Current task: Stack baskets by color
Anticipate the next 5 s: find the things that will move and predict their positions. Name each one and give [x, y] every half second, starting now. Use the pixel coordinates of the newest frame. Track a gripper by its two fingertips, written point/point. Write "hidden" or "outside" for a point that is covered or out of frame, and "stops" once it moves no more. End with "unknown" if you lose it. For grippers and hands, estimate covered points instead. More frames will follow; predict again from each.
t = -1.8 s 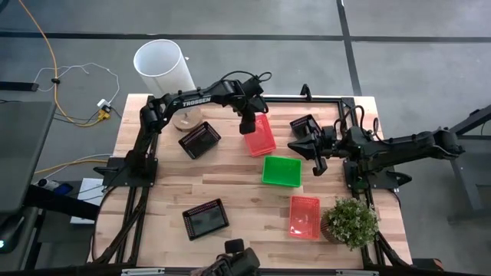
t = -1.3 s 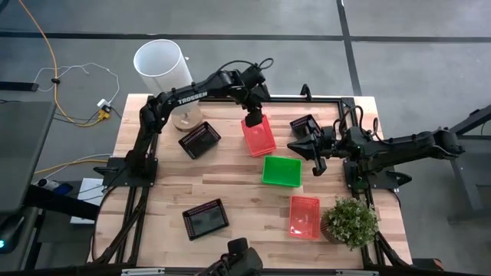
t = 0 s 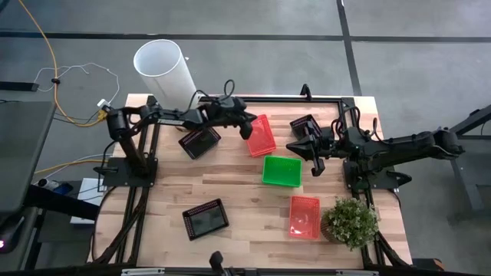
red plastic basket: [305, 217] [305, 217] [305, 217] [305, 217] [305, 217] [305, 217] [305, 217] [305, 217] [305, 217] [302, 216] [290, 212]
robot's left gripper: [255, 117]/[255, 117] [254, 121]/[254, 121] [254, 111]/[254, 111] [220, 141]/[220, 141] [216, 154]/[216, 154] stops
robot's right gripper: [287, 146]/[287, 146] [286, 146]/[286, 146] [286, 146]/[286, 146] [286, 146]/[286, 146] [286, 146]/[286, 146] [287, 145]/[287, 145] [282, 150]/[282, 145] [310, 196]/[311, 185] [308, 203]/[308, 192] [304, 204]/[306, 193] [304, 205]/[305, 199]

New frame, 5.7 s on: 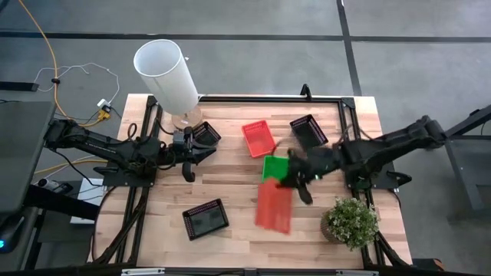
red plastic basket: [274, 205] [266, 179] [260, 155] [262, 141] [262, 134] [263, 139] stops
robot's right gripper: [276, 186]/[276, 186] [265, 145]/[265, 145] [268, 144]/[268, 144] [270, 129]/[270, 129] [261, 114]/[261, 114] [260, 126]/[260, 126] [259, 128]/[258, 126] [262, 127]/[261, 119] [280, 143]/[280, 136] [279, 151]/[280, 143] [281, 152]/[281, 144]

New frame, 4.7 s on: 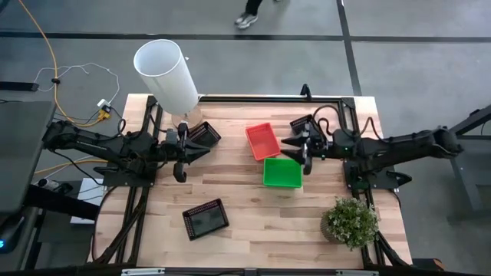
black plastic basket: [206, 219] [206, 219] [206, 219] [206, 219] [206, 219] [206, 219] [206, 219] [206, 215] [206, 196] [209, 157] [209, 159]
robot's left gripper: [210, 150]/[210, 150] [210, 150]/[210, 150] [210, 150]/[210, 150] [210, 146]/[211, 154] [211, 150]/[211, 162] [200, 194]/[200, 206] [202, 202]/[204, 214] [203, 206]/[203, 207] [209, 183]/[209, 183] [208, 141]/[208, 141] [209, 148]/[209, 148]
robot's right gripper: [281, 150]/[281, 142] [281, 151]/[281, 150] stops

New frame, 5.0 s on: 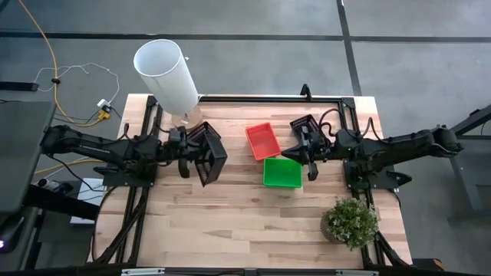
black plastic basket: [209, 159] [206, 152] [201, 141] [201, 143] [200, 146] [204, 153] [208, 160] stops
black plastic basket: [199, 140] [199, 140] [199, 140] [200, 143] [200, 145] [204, 152] [208, 159] stops
robot's left gripper: [209, 148]/[209, 148] [209, 146]/[209, 146] [197, 131]/[197, 131] [193, 128]/[193, 128] [193, 132]/[193, 132] [202, 147]/[202, 147] [204, 153]/[204, 153] [201, 148]/[203, 150] [201, 146]/[205, 150] [203, 141]/[206, 143] [207, 142]/[207, 142]

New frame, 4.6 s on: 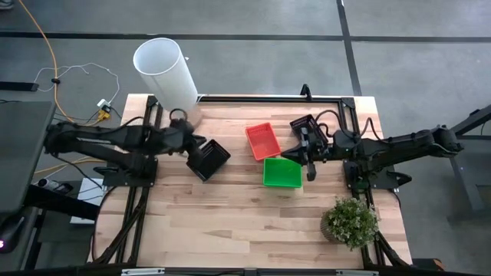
black plastic basket: [308, 133] [308, 133] [308, 133] [308, 133] [308, 133] [308, 133] [307, 131] [302, 123] [297, 116] [293, 144] [292, 150]
robot's left gripper: [205, 139]/[206, 140] [209, 147]/[209, 147] stops
robot's right gripper: [281, 154]/[281, 154] [281, 154]/[281, 154] [281, 152]/[281, 152] [281, 151]/[281, 151] [282, 135]/[282, 135] [301, 122]/[308, 117] [313, 130]/[323, 126] [316, 136]/[319, 135] [305, 114]/[305, 114] [298, 138]/[298, 137] [296, 143]/[296, 143]

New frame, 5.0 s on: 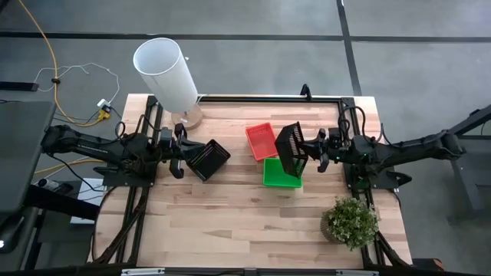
black plastic basket: [208, 159] [208, 159] [208, 159] [208, 159] [208, 159] [209, 160] [217, 164] [224, 167] stops
black plastic basket: [208, 160] [208, 160] [208, 160] [208, 160] [208, 160] [209, 161] [217, 164] [224, 168] stops
black plastic basket: [292, 150] [274, 154] [256, 158] [240, 161] [226, 160] [217, 162] [221, 164] stops
robot's left gripper: [205, 146]/[205, 146] [205, 146]/[205, 146] [200, 139]/[200, 139] [187, 130]/[187, 130] stops
robot's right gripper: [296, 143]/[296, 143] [296, 146]/[296, 146] [274, 149]/[274, 149] [243, 149]/[243, 149] [226, 147]/[226, 147] [213, 147]/[213, 147] [210, 150]/[210, 150] [221, 158]/[221, 158] [221, 159]/[221, 159] [223, 161]/[220, 157] [222, 163]/[216, 154]

